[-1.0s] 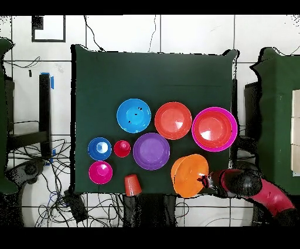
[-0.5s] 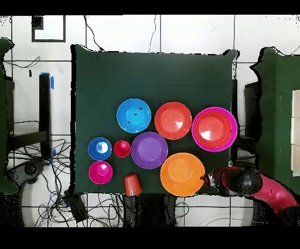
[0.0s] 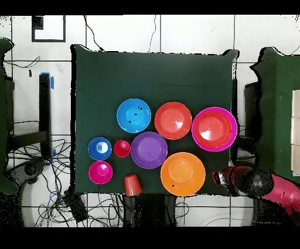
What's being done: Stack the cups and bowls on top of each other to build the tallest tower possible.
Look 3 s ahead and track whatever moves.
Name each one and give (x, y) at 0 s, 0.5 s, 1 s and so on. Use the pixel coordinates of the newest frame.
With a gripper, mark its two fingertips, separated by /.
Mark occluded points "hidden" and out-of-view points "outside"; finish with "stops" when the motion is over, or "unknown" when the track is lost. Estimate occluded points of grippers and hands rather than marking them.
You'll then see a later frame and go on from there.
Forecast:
gripper: (215, 175)/(223, 173) (215, 175)/(224, 173) (216, 176)/(224, 174) (215, 178)/(223, 177) (210, 180)/(218, 178) (203, 184)/(211, 181) (196, 184)/(203, 182)

